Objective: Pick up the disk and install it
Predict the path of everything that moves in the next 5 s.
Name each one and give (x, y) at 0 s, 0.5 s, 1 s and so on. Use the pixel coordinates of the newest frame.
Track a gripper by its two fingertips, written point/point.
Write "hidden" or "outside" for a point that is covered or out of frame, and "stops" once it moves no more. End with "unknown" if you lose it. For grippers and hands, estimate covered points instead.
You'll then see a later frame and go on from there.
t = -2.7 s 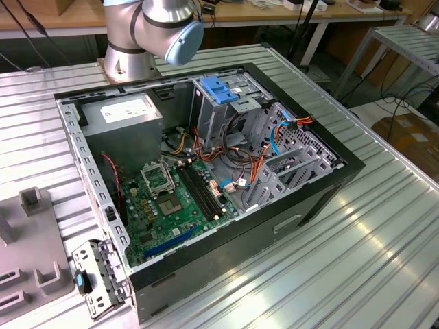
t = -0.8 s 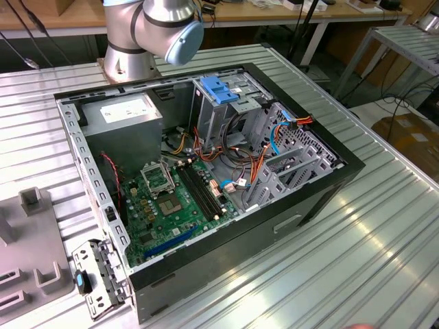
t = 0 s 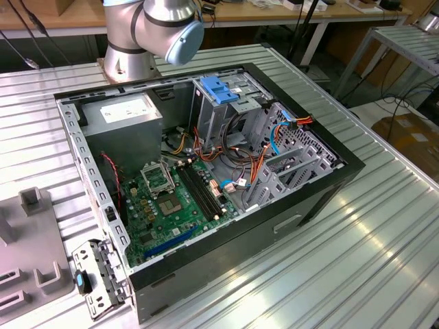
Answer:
hard disk in blue caddy: hidden hidden hidden hidden hidden hidden hidden hidden (3, 115) (6, 108) (7, 106)

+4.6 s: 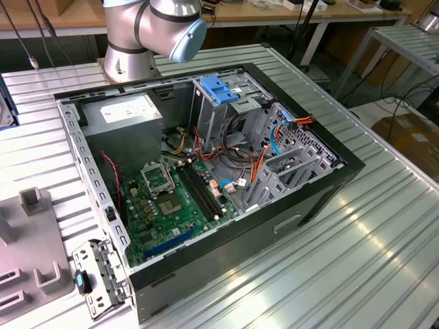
hard disk in blue caddy: (6, 107) (7, 105) (7, 103) (8, 101) (9, 95) (11, 88) (12, 81) (14, 77) (15, 73) (17, 71) (18, 70)

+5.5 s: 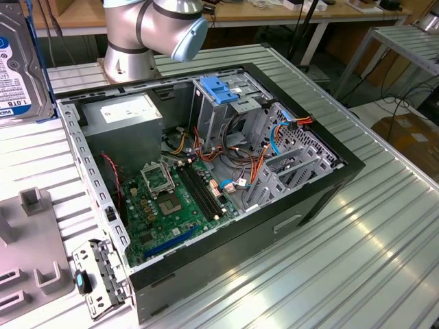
hard disk in blue caddy: (18, 70) (18, 71) (19, 73) (20, 74) (23, 74) (26, 74) (30, 76) (32, 78) (35, 78) (39, 77) (43, 76)
gripper: outside outside outside outside outside outside outside outside outside outside outside/(1, 68)

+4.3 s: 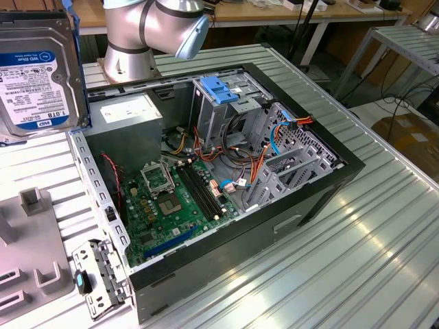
hard disk in blue caddy: (37, 77) (41, 76) (45, 75) (50, 74) (57, 73) (63, 75) (75, 75) (95, 72) (115, 70) (135, 68) (138, 68)
gripper: outside outside (4, 52)/(7, 67) (11, 51)/(15, 66) (20, 50)/(24, 65) (27, 50)/(31, 64) (37, 53)/(42, 67) (64, 50)/(70, 64) (90, 47)/(97, 61) (113, 45)/(120, 58) (124, 44)/(132, 57)

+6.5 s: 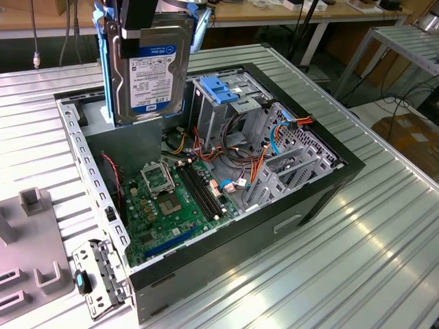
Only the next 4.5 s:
hard disk in blue caddy: (147, 67) (149, 69) (150, 70) (152, 72) (153, 73) (154, 73) (156, 73) (157, 74) (159, 74) (160, 76)
gripper: (125, 45)/(133, 57) (126, 47)/(134, 59) (128, 49)/(136, 61) (128, 50)/(137, 62) (130, 50)/(139, 63) (132, 50)/(140, 63) (134, 50)/(142, 63) (135, 50)/(144, 63) stops

